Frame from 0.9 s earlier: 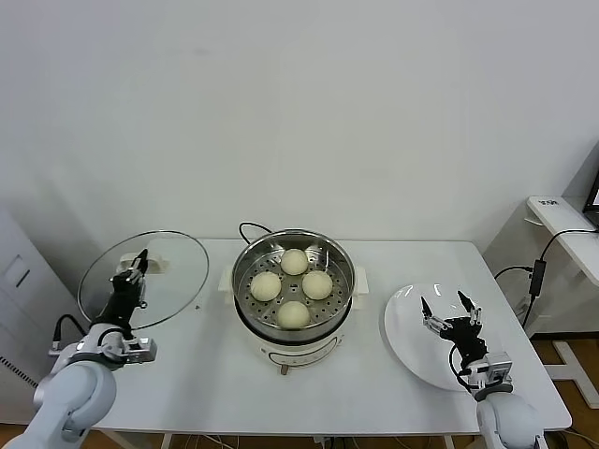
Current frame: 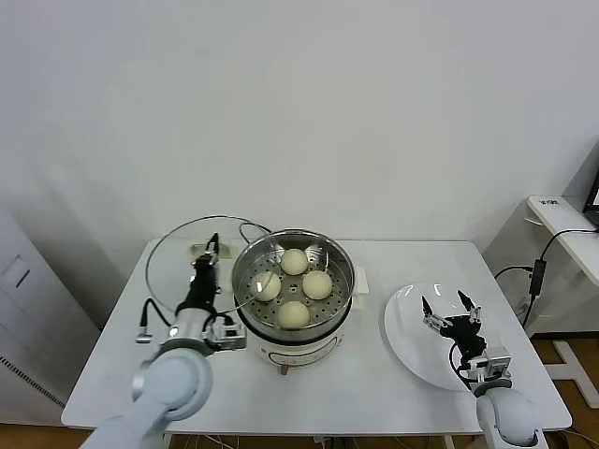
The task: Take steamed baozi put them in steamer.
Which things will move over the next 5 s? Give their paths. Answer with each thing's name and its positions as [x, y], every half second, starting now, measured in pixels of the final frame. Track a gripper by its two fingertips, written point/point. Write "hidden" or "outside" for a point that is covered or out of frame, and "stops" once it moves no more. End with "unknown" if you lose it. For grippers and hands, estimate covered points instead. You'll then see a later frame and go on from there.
glass lid with white handle: [211, 266] [251, 266] [273, 271] [285, 274] [291, 276] stops
robot's left gripper: [210, 237]/[211, 239] [253, 237]/[253, 239] [275, 242]/[275, 244] [287, 246]/[287, 247] [293, 248]/[293, 250] [295, 250]/[295, 252] [295, 253]/[295, 255] [286, 250]/[288, 262] [285, 240]/[308, 272] [213, 220]/[251, 234] [168, 260]/[203, 264]
robot's right gripper: [463, 290]/[428, 294] [466, 291]/[432, 295] [466, 293]/[431, 296] [466, 295]/[431, 298] [467, 296]/[432, 299] [468, 297]/[433, 300] [468, 298]/[433, 301] [470, 298]/[435, 301] [468, 293]/[433, 296] [476, 288]/[441, 288] [481, 287]/[445, 286]

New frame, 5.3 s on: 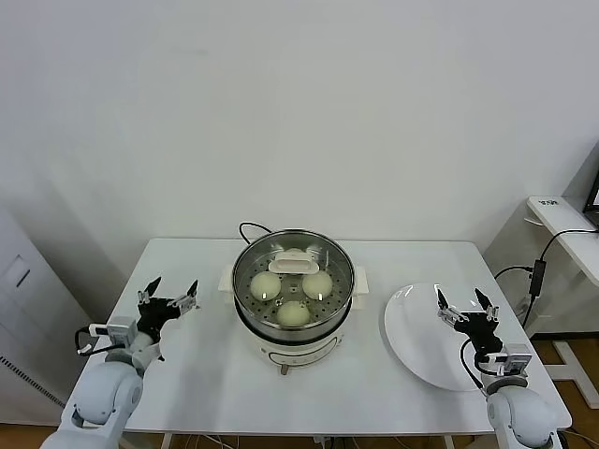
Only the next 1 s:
robot's left gripper: [160, 281]/[195, 283] [159, 293]/[193, 294] unknown

